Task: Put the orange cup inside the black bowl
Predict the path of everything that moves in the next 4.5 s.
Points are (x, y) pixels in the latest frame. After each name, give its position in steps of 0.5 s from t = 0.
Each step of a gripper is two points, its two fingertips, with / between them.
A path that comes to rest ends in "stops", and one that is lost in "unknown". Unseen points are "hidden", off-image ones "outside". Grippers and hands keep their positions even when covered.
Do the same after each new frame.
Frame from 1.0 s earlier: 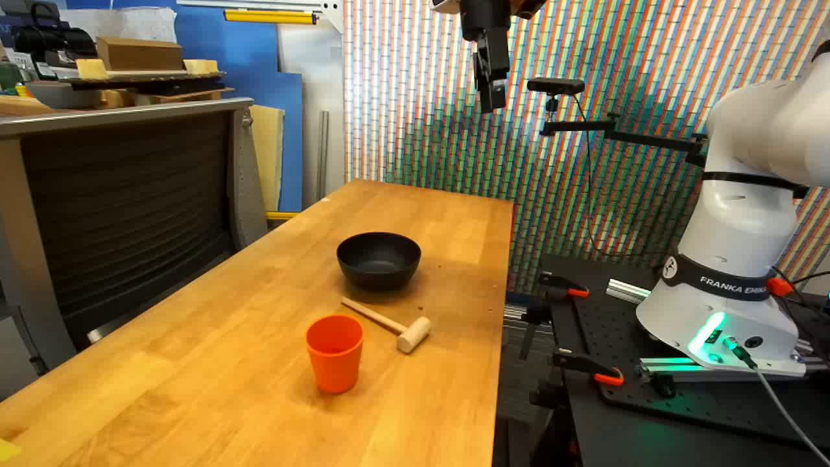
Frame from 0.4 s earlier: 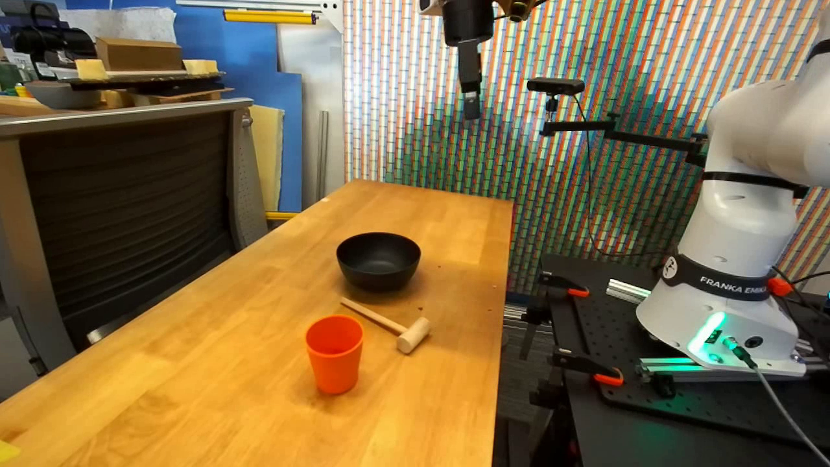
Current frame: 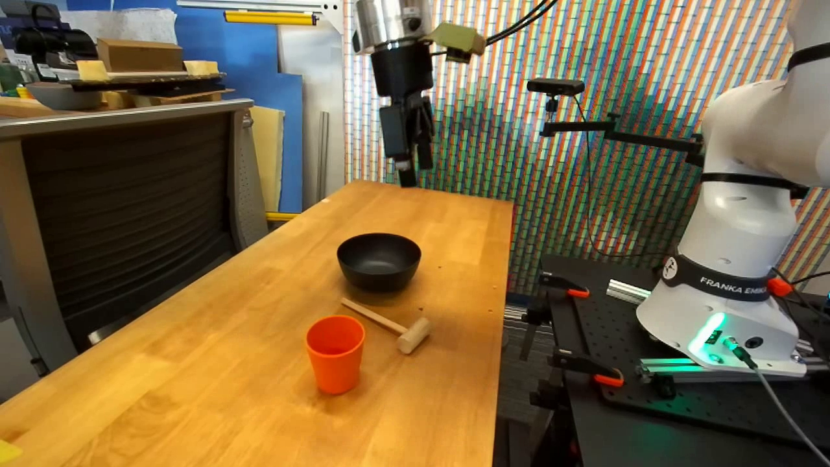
orange cup: (335, 353) (335, 353) (335, 353) (336, 354) (339, 357) (339, 343) (323, 258) (341, 188) (372, 233) (386, 255)
gripper: (426, 169)/(410, 186) (377, 244)/(357, 283) (360, 268)/(339, 308) (369, 303)/(347, 345) (368, 328)/(360, 347) (359, 328)/(357, 332) (332, 229)/(330, 230) (366, 169)/(364, 169) (397, 219)/(395, 220) (400, 248)/(397, 250)

